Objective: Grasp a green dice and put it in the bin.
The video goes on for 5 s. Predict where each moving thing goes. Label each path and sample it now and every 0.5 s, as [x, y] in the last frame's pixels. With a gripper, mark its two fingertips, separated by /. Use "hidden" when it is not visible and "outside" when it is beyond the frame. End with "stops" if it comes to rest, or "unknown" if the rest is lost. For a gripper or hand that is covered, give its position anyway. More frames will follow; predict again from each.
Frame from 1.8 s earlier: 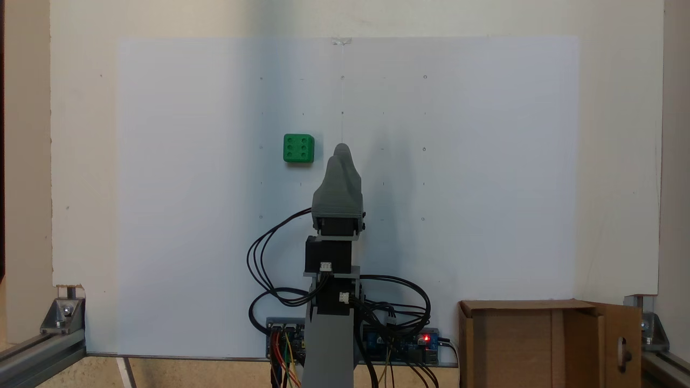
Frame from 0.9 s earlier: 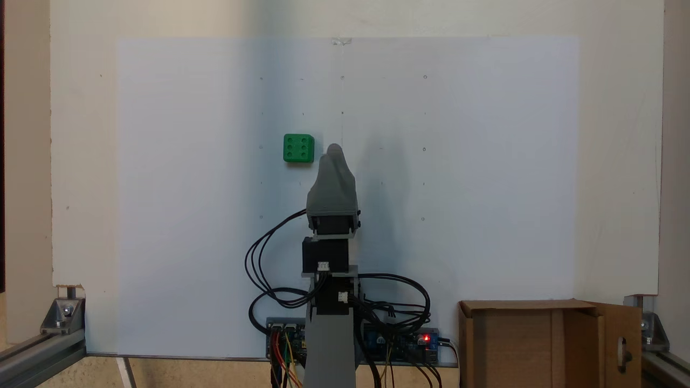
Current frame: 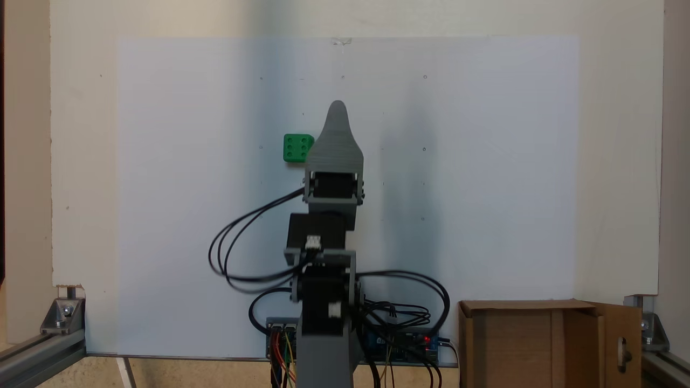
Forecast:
gripper: [334, 99]/[331, 133] [345, 165]/[333, 207] [328, 188]/[318, 232] [308, 149]/[300, 191] [294, 130]/[289, 173] [289, 131]/[283, 176] [293, 129]/[287, 172] [302, 126]/[293, 168] [301, 120]/[293, 161] [303, 127]/[295, 167] [305, 129]/[297, 169]

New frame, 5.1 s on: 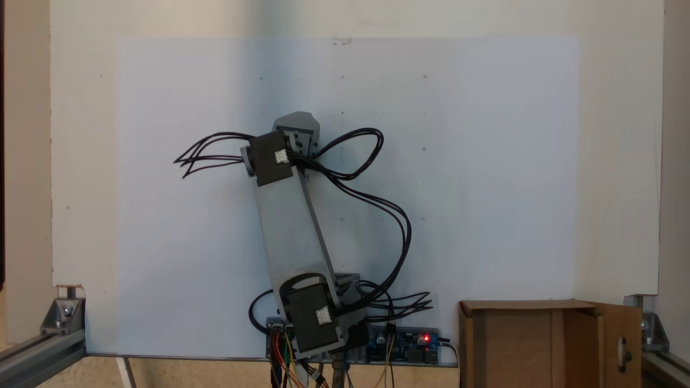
green dice: hidden hidden hidden hidden hidden hidden hidden hidden hidden [528, 304] [539, 357]
gripper: [305, 130]/[297, 169] [300, 129]/[294, 168] [303, 128]/[296, 166] [304, 127]/[297, 162] [303, 136]/[298, 159] [303, 139]/[299, 159] [311, 154]/[305, 176] [341, 159]/[332, 181] [482, 174]/[461, 189] [552, 310]/[524, 312] [567, 357]/[540, 356]

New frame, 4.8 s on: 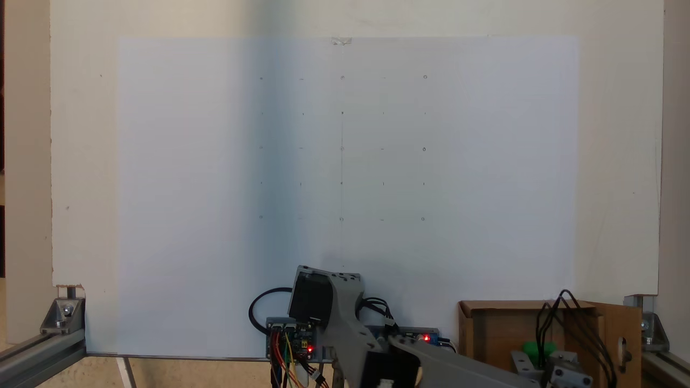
gripper: [566, 358]/[538, 356] [595, 360]/[545, 357] [607, 363]/[555, 360] [609, 262]/[553, 275] [424, 71]/[404, 119] [328, 48]/[329, 100] [330, 95]/[331, 134] [328, 77]/[330, 102] [340, 112]/[340, 135] [341, 144]/[341, 163] [340, 149]/[340, 162]

